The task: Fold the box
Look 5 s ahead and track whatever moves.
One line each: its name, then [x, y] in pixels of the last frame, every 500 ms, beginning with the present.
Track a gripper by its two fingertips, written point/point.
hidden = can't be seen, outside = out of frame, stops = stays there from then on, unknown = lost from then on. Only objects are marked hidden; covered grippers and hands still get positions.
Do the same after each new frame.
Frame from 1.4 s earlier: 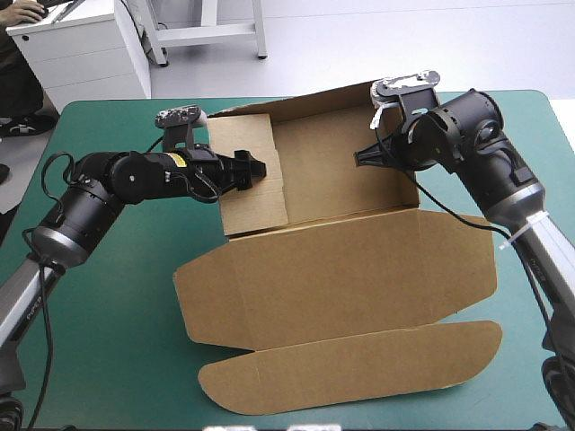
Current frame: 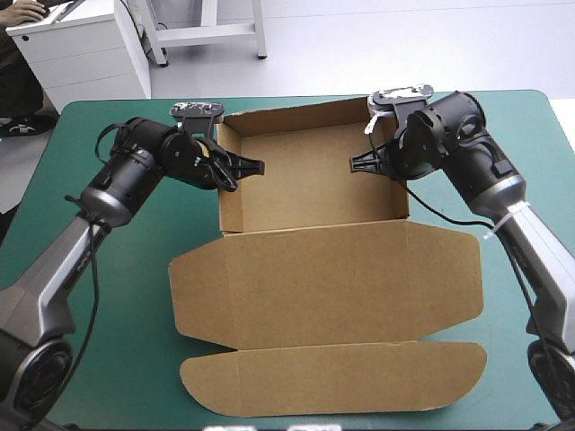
brown cardboard box: [324, 264] [322, 275] [320, 287] [318, 295] [318, 294] [318, 294] [318, 294] [318, 294] [324, 290] [386, 248] [439, 223]
left gripper: [236, 184]/[228, 184] [243, 193]/[233, 192] [250, 202]/[237, 201] [257, 209]/[237, 207] [263, 187]/[231, 182] [224, 228]/[193, 210] [173, 316]/[151, 280] [142, 383]/[128, 333] [136, 382]/[123, 331] [134, 381]/[120, 329] [133, 380]/[117, 329]
right gripper: [389, 178]/[397, 177] [384, 192]/[394, 191] [379, 207]/[391, 205] [371, 216]/[394, 214] [372, 199]/[419, 196] [377, 192]/[428, 188] [372, 201]/[422, 199] [369, 213]/[411, 214] [382, 212]/[398, 212] [458, 174]/[466, 174] [521, 156]/[533, 159]

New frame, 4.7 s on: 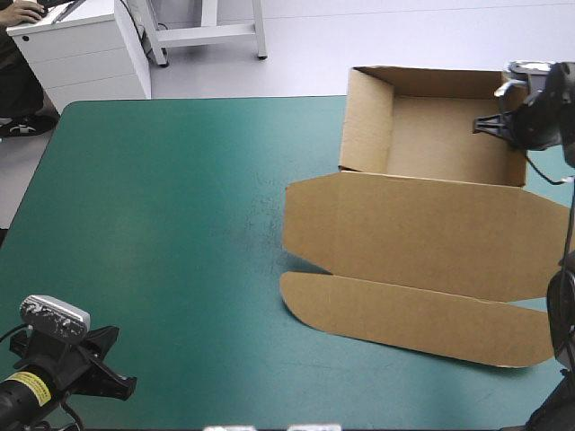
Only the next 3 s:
brown cardboard box: [430, 218] [446, 227] [462, 237] [469, 241] stops
left gripper: [133, 380]/[118, 329] [132, 380]/[117, 329] [131, 381]/[115, 329] [131, 381]/[115, 329] [132, 378]/[116, 326] [125, 355]/[112, 323] [111, 324]/[102, 326]
right gripper: [513, 148]/[521, 149] [527, 163]/[543, 167] [541, 177]/[566, 184] [539, 165]/[573, 173] [508, 172]/[551, 171] [473, 251]/[502, 237] [483, 294]/[492, 293]

